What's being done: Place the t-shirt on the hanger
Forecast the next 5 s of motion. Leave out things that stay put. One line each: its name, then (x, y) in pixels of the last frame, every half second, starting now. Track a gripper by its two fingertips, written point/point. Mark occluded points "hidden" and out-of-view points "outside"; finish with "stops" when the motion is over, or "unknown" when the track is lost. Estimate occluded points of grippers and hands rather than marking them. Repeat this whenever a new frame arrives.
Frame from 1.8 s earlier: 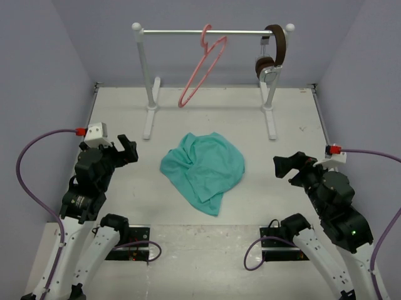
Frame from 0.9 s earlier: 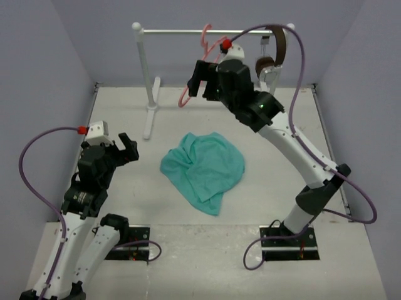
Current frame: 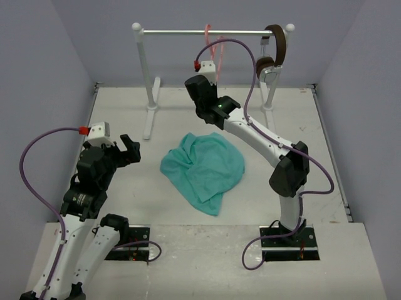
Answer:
pink plastic hanger: (214, 67) (224, 79) (234, 91) (249, 110) (256, 127) (275, 123) (293, 121) (310, 119) (307, 119) (301, 119) (285, 121)
teal t-shirt: (204, 170) (204, 170) (204, 170) (204, 170) (204, 170) (206, 169) (213, 164) (225, 157) (213, 164) (197, 173) (190, 178)
robot's left gripper: (115, 147)/(138, 143) (116, 147)/(140, 143) (120, 147)/(143, 144) (167, 160)/(185, 160) (194, 167)/(197, 167) (216, 144)/(216, 144) (258, 165)/(258, 165) (245, 126)/(245, 126) (202, 84)/(202, 84) (172, 135)/(172, 135) (140, 135)/(160, 128)
robot's right gripper: (206, 96)/(211, 96) (219, 92)/(221, 92) (234, 98)/(236, 98) (265, 146)/(266, 146) (267, 158)/(269, 157) (275, 158)/(276, 158) (306, 157)/(307, 157) (311, 158)/(312, 158) (307, 155)/(308, 155) (303, 155)/(304, 155) (289, 153)/(291, 153)

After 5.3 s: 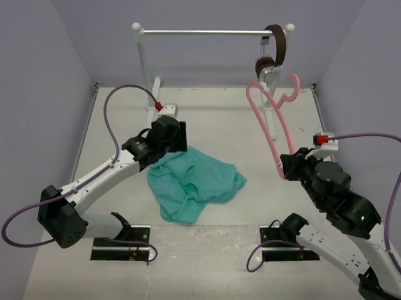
pink plastic hanger: (273, 123) (259, 126) (256, 129) (241, 140) (223, 160) (219, 161) (214, 151) (209, 150) (208, 143) (210, 141) (212, 134)
teal t-shirt: (190, 179) (190, 179) (190, 179) (190, 178) (189, 179) (188, 178) (186, 175) (184, 174) (188, 170) (197, 161) (191, 152)
robot's left gripper: (168, 141)/(184, 141) (178, 165)/(189, 168) (182, 170)/(185, 171) (184, 155)/(184, 155) (176, 144)/(176, 144) (179, 148)/(179, 148) (187, 133)/(187, 133) (184, 130)/(184, 130) (181, 135)/(181, 135) (182, 135)/(182, 135) (176, 119)/(176, 119)
robot's right gripper: (282, 154)/(283, 154) (271, 155)/(272, 155) (269, 157)/(270, 156) (260, 167)/(261, 167) (250, 188)/(251, 188) (246, 188)/(247, 187) (245, 168)/(246, 168) (238, 181)/(239, 181) (235, 161)/(236, 161) (239, 164)/(240, 163) (230, 159)/(231, 159)

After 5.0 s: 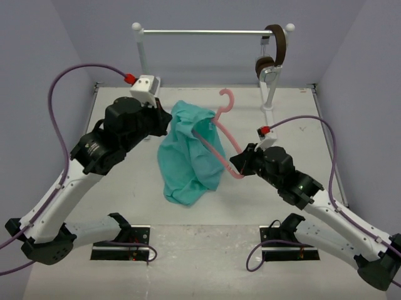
pink plastic hanger: (212, 133) (220, 137) (221, 139) (221, 140) (217, 144) (213, 148) (211, 146) (207, 139) (205, 132) (203, 129) (200, 127)
teal t-shirt: (190, 152) (194, 151) (194, 154) (194, 154) (192, 156) (187, 157) (184, 157) (180, 154) (177, 151) stops
robot's left gripper: (172, 116)/(172, 116) (186, 121)/(186, 122) (191, 133)/(206, 140) (174, 130)/(192, 137) (183, 132)/(183, 132) (162, 115)/(162, 115) (167, 115)/(167, 115) (145, 97)/(165, 113) (157, 112)/(181, 129) (177, 116)/(184, 119) (184, 114)/(184, 114)
robot's right gripper: (231, 158)/(232, 158) (238, 164)/(238, 164) (238, 166)/(239, 166) (239, 168)/(240, 167) (242, 171)/(243, 170) (244, 176)/(245, 175) (244, 176)/(244, 175) (229, 175)/(229, 175) (230, 166)/(231, 165) stops

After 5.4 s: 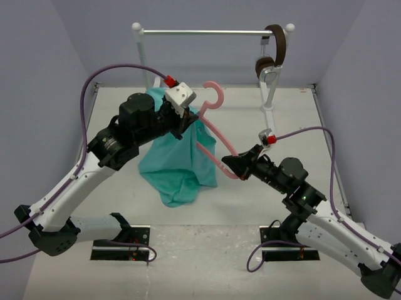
pink plastic hanger: (197, 126) (198, 131) (198, 137) (188, 124) (204, 127) (204, 135) (198, 140) (192, 143) (191, 123) (196, 126) (191, 129)
teal t-shirt: (177, 150) (180, 151) (184, 151) (182, 149) (186, 146) (185, 155) (182, 164) (180, 172) (177, 167) (180, 168) (181, 168)
robot's left gripper: (198, 117)/(198, 117) (181, 119)/(181, 119) (181, 110)/(181, 110) (189, 127)/(189, 127) (156, 98)/(180, 119) (183, 109)/(189, 140) (185, 148)/(185, 149) (179, 142)/(179, 143) (181, 130)/(182, 131) (187, 133)/(188, 134) (182, 133)/(183, 133)
robot's right gripper: (223, 158)/(224, 157) (239, 155)/(240, 155) (228, 166)/(228, 165) (216, 151)/(217, 151) (227, 157)/(228, 156) (234, 171)/(235, 170) (236, 169)/(237, 168) (235, 156)/(250, 142) (211, 163)/(222, 159) (197, 153)/(207, 152) (217, 159)/(218, 159)

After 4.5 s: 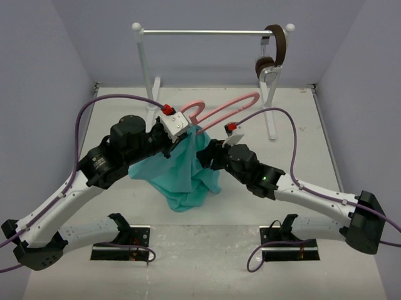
pink plastic hanger: (196, 126) (191, 129) (199, 134) (211, 133) (223, 132) (233, 133) (235, 151) (244, 162) (254, 160) (258, 159) (252, 159)
teal t-shirt: (180, 168) (181, 168) (200, 161) (214, 160) (227, 158) (238, 158) (241, 169) (245, 174) (249, 171) (250, 169) (246, 171)
robot's left gripper: (187, 133)/(188, 134) (182, 133)/(183, 133) (187, 140)/(188, 141) (195, 145)/(195, 145) (229, 142)/(229, 142) (220, 140)/(220, 141) (224, 160)/(224, 161) (219, 140)/(217, 162) (191, 126)/(193, 129) (174, 112)/(174, 112) (158, 102)/(174, 111)
robot's right gripper: (197, 153)/(207, 152) (217, 159)/(218, 159) (270, 122)/(271, 122) (278, 120)/(279, 120) (251, 131)/(255, 130) (266, 145)/(283, 139) (237, 137)/(247, 125) (248, 129)/(249, 128) (264, 131)/(265, 130) (265, 129)/(265, 128) (262, 126)/(263, 125)

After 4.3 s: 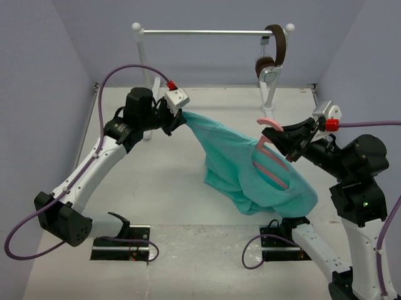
pink plastic hanger: (260, 159) (254, 159) (248, 160) (242, 160) (236, 160) (226, 156) (218, 151) (220, 148) (231, 126) (236, 85) (228, 67)
teal t-shirt: (251, 168) (247, 170) (244, 173) (241, 175) (237, 177) (228, 175) (220, 172) (221, 169) (226, 157) (227, 134) (224, 120)
robot's left gripper: (186, 120)/(186, 120) (164, 106)/(164, 106) (181, 98)/(193, 118) (234, 126)/(233, 134) (236, 129)/(236, 130) (227, 124)/(227, 124) (218, 123)/(218, 123) (217, 120)/(216, 121) (144, 59)/(165, 62) (124, 133)/(147, 135) (120, 149)/(144, 152)
robot's right gripper: (264, 129)/(265, 128) (265, 129)/(266, 128) (253, 121)/(254, 121) (236, 136)/(236, 136) (234, 138)/(234, 138) (241, 152)/(250, 135) (250, 161)/(259, 146) (246, 163)/(247, 162) (254, 148)/(255, 147) (247, 91)/(248, 92) (233, 73)/(234, 73)

